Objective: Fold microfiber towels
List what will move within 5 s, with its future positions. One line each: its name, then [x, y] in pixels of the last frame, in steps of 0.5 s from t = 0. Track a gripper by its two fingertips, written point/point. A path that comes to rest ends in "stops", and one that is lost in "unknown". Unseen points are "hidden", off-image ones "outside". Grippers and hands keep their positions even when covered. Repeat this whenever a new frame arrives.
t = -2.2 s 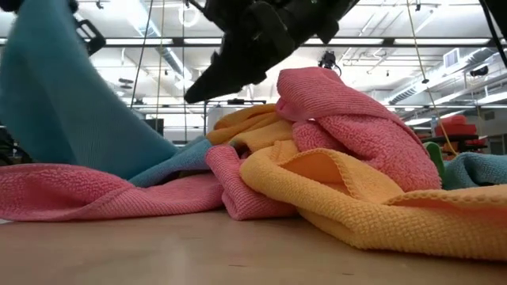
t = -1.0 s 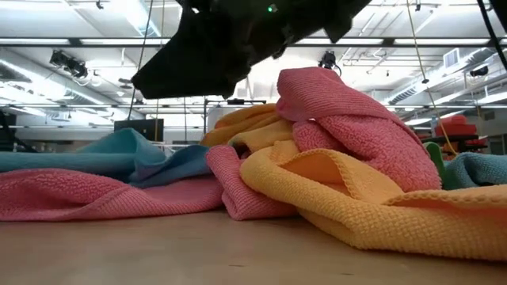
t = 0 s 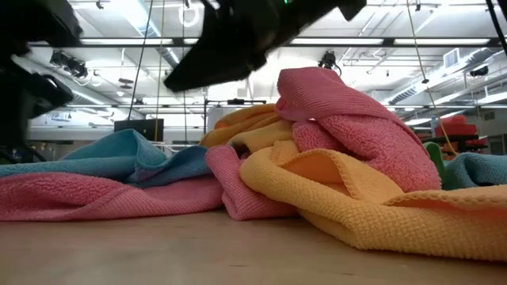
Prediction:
blue microfiber towel: [95, 164] [95, 164] [95, 164] [87, 165] [75, 168] [67, 170] [67, 170] [67, 171] [67, 165] [69, 154] [68, 141]
robot's left gripper: [22, 146]/outside [80, 140]/[69, 136] [106, 165]/[99, 166] [81, 190]/[76, 192] [54, 173]/[54, 173] [27, 152]/[27, 152] [52, 146]/[42, 152] [72, 151]/[58, 150] [50, 161]/[48, 161] [101, 93]/[99, 92] [102, 85]/[96, 80]
robot's right gripper: [167, 83]/[173, 87] [182, 89]/[186, 92] [173, 77]/[178, 81] [168, 69]/[173, 73] [170, 73]/[174, 77] [172, 75]/[175, 78] [171, 75]/[175, 78] [189, 92]/[190, 93] [183, 84]/[185, 86] [229, 59]/[228, 63] [247, 53]/[243, 58]

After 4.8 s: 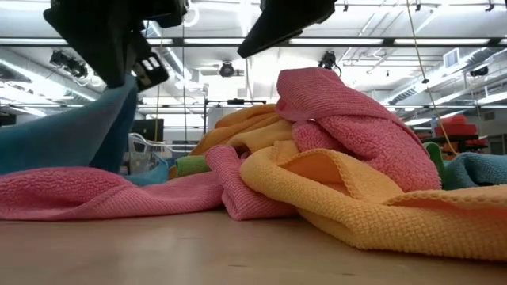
blue microfiber towel: [71, 146] [62, 132] [59, 130] [59, 133] [62, 139] [63, 152] [67, 178] [71, 198] stops
robot's left gripper: [117, 86]/[116, 85] [89, 73]/[45, 30] outside outside outside outside outside outside outside outside outside
robot's right gripper: [245, 50]/[241, 55] [248, 54]/[244, 59] [245, 51]/[241, 56] [245, 50]/[241, 56] [244, 48]/[241, 55] [245, 46]/[242, 53] [242, 40]/[240, 48] [237, 33]/[235, 42] stops

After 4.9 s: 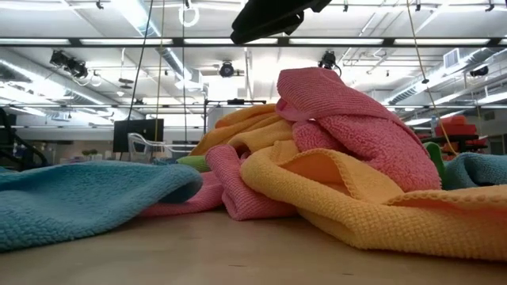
blue microfiber towel: [70, 198] [65, 196] [59, 195] [52, 188] [49, 188] [48, 182] [50, 175] [53, 170] stops
pink microfiber towel: [97, 201] [97, 201] [98, 200] [100, 199] [103, 199] [107, 198] [116, 196] [122, 195] stops
robot's left gripper: outside outside outside outside outside [1, 118]/outside [12, 140]/[8, 141] [45, 154]/[42, 154] [31, 169]/[28, 169] [54, 173]/[36, 176] [86, 141]/[62, 146]
robot's right gripper: [236, 32]/[234, 42] [227, 54]/[227, 62] [220, 46]/[219, 55] [205, 33]/[206, 43] [208, 36]/[209, 46] [208, 35]/[209, 46] [208, 33]/[209, 44] [207, 32]/[209, 44] [210, 22]/[210, 35] [208, 21]/[209, 34] [208, 26]/[208, 38]

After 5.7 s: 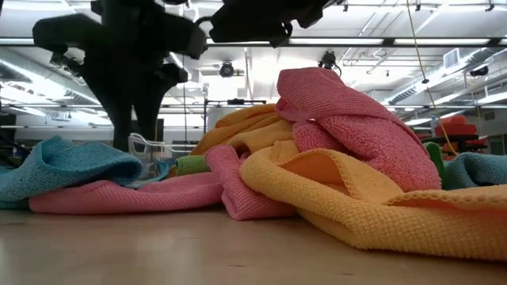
blue microfiber towel: [55, 169] [55, 169] [55, 169] [55, 169] [55, 169] [55, 169] [55, 169] [55, 169] [65, 165] [86, 166] [96, 170]
pink microfiber towel: [123, 195] [123, 195] [123, 195] [123, 195] [123, 195] [123, 195] [123, 195] [123, 195] [115, 194] [102, 196] [97, 197]
robot's left gripper: [148, 135]/[126, 135] [177, 115]/[154, 111] [165, 122]/[141, 117] [134, 123]/[108, 118] [115, 125]/[85, 119] [48, 136]/outside [86, 132]/[45, 139] [84, 150]/[53, 157] [73, 155]/[71, 156] [112, 138]/[108, 139] [159, 166]/[158, 166]
robot's right gripper: [212, 32]/[212, 42] [213, 33]/[212, 43] [215, 40]/[215, 49] [247, 67]/[245, 70] [279, 81]/[276, 82] [279, 82]/[276, 84] [276, 79]/[273, 81] [277, 72]/[273, 74] [271, 66]/[268, 68] [262, 57]/[260, 61] [263, 58]/[261, 62]

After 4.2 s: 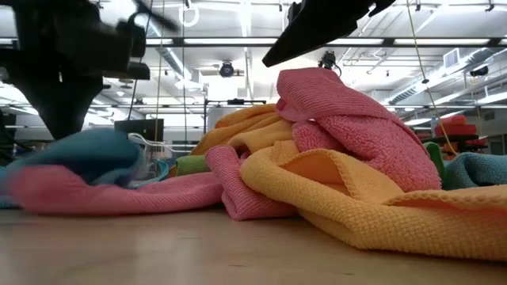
blue microfiber towel: [71, 162] [95, 169] [97, 170] [97, 170] [97, 170] [97, 170] [97, 170] [97, 170] [97, 170] [95, 170] [87, 171]
pink microfiber towel: [109, 194] [97, 197] stops
robot's left gripper: [71, 148]/[70, 148] [139, 153]/[136, 153] [148, 168]/[146, 168] [140, 162]/[128, 164] [153, 127]/[136, 127] [74, 132]/[50, 125] [12, 144]/outside outside outside outside outside
robot's right gripper: [268, 61]/[265, 64] [262, 57]/[260, 60] [259, 62]/[259, 66] [262, 65]/[262, 73] [268, 61]/[267, 67] [228, 41]/[229, 49] [202, 22]/[204, 32] outside/[174, 9] [85, 47]/[99, 55] [91, 102]/[103, 105] [139, 123]/[144, 123]

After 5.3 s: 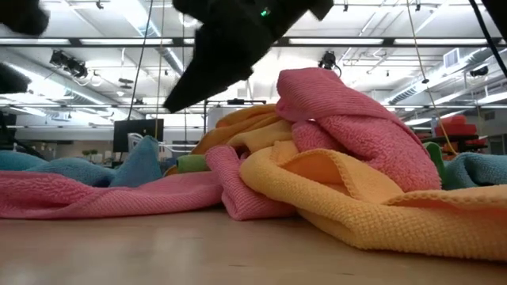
robot's right gripper: [168, 105]/[170, 107] [174, 93]/[173, 96] [168, 90]/[168, 94] [166, 99]/[165, 101] [166, 99]/[165, 101] [166, 99]/[166, 101] [166, 98]/[165, 101] [166, 98]/[165, 101] [165, 94]/[164, 98] [165, 94]/[164, 98] [173, 102]/[171, 104]

